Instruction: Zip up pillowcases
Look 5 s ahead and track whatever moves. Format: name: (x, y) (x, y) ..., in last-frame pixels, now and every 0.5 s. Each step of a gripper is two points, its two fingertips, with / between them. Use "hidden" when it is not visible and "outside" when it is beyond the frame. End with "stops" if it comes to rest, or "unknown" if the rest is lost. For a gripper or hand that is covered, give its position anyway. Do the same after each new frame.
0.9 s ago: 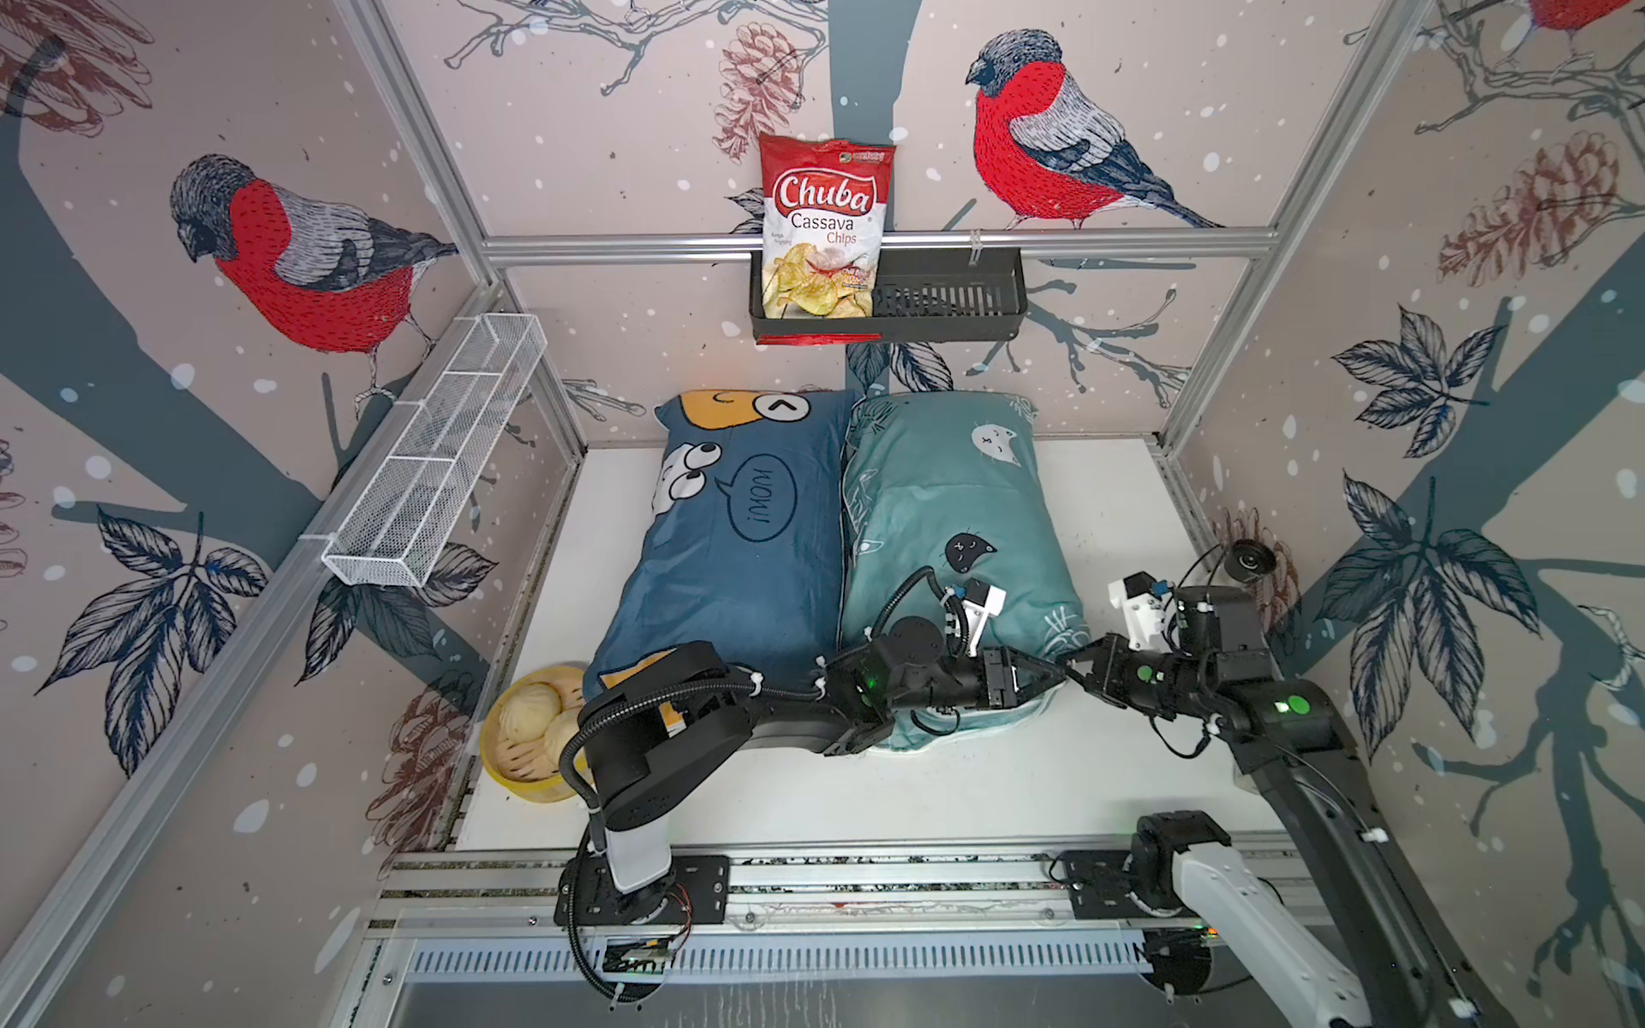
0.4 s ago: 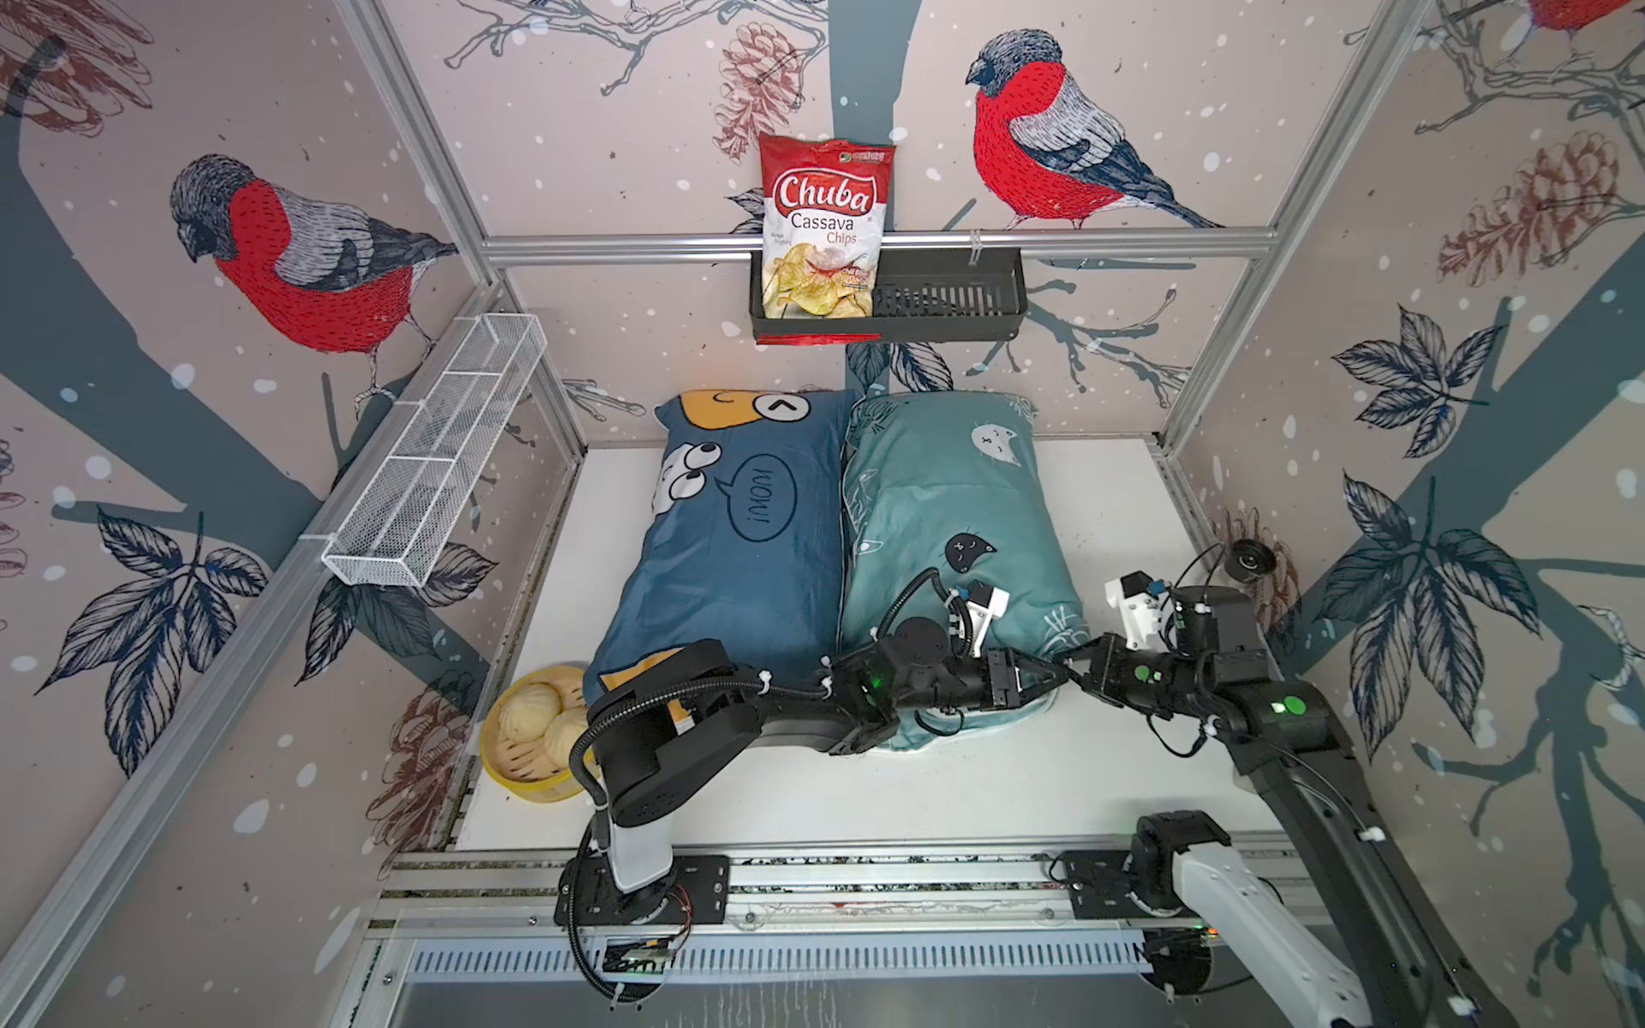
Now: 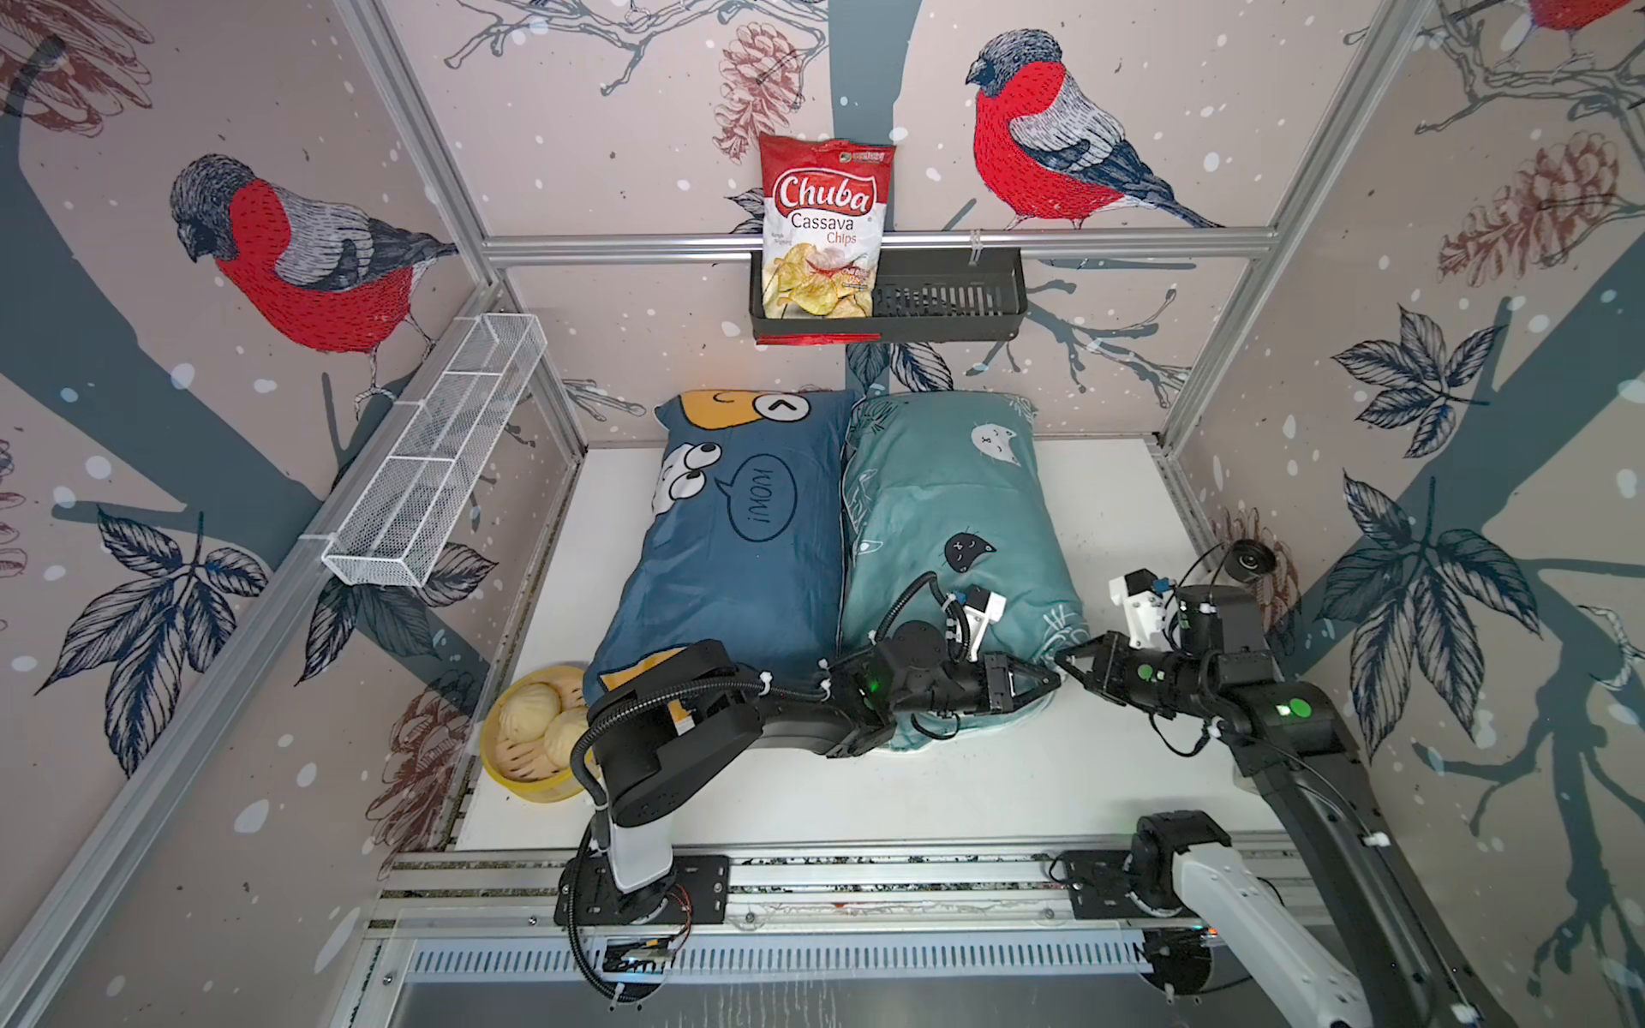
robot's left gripper: (1054, 684)/(1061, 683) (1056, 684)/(1058, 683) (1059, 683)/(1059, 683) (1049, 693)/(1049, 693) (1027, 711)/(1027, 711) (996, 725)/(997, 725) (982, 728)/(982, 728) (986, 738)/(987, 738) (1005, 734)/(1006, 734) (1001, 725)/(1001, 725) (967, 739)/(967, 739)
robot's right gripper: (1056, 657)/(1058, 658) (1057, 656)/(1059, 657) (1070, 652)/(1072, 653) (1092, 648)/(1094, 649) (1107, 647)/(1110, 649) (1123, 644)/(1125, 645) (1135, 647)/(1138, 649) (1073, 667)/(1122, 701) (1010, 707)/(1041, 734) (1029, 698)/(1031, 700) (1059, 684)/(1061, 685)

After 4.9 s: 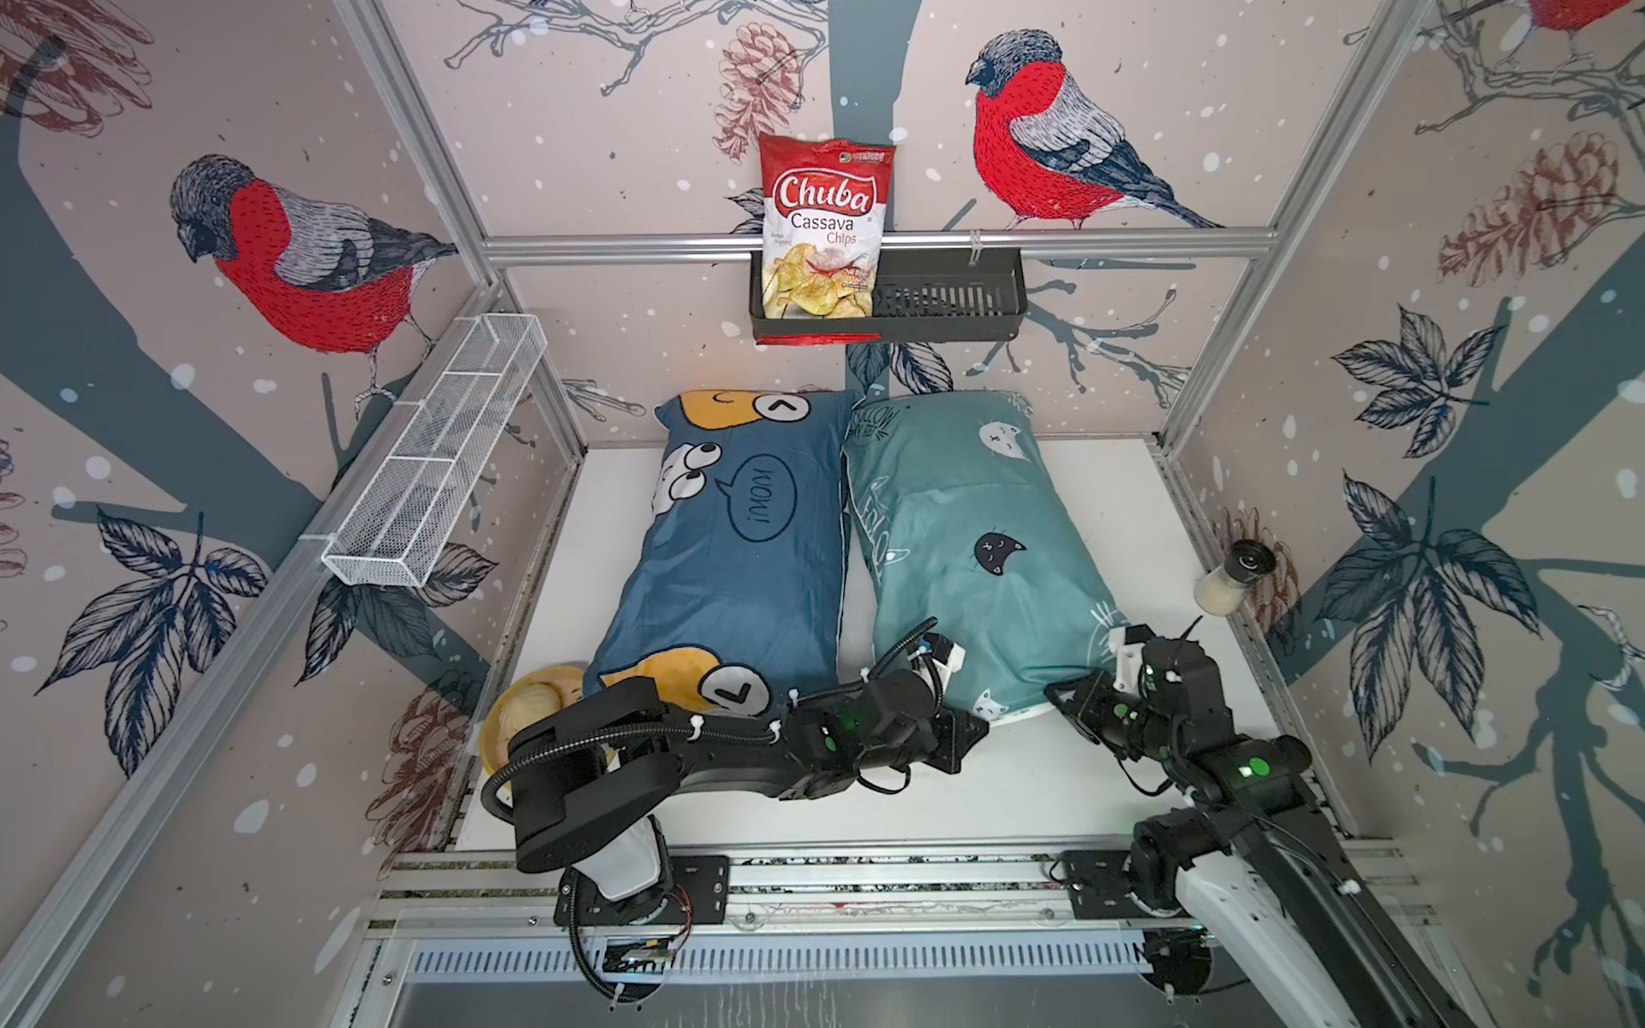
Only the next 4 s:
robot's left gripper: (984, 729)/(984, 729) (960, 746)/(960, 746) (924, 761)/(924, 761) (894, 710)/(930, 718) (766, 605)/(833, 608) (611, 600)/(676, 578) (602, 588)/(663, 568) (612, 577)/(673, 560) (616, 581)/(679, 565)
robot's right gripper: (1048, 688)/(1050, 690) (1070, 670)/(1072, 671) (1084, 664)/(1086, 665) (1030, 691)/(1043, 697) (1047, 617)/(1114, 637) (1136, 551)/(1190, 587) (1098, 564)/(1155, 587) (1073, 566)/(1136, 576) (1095, 569)/(1159, 584)

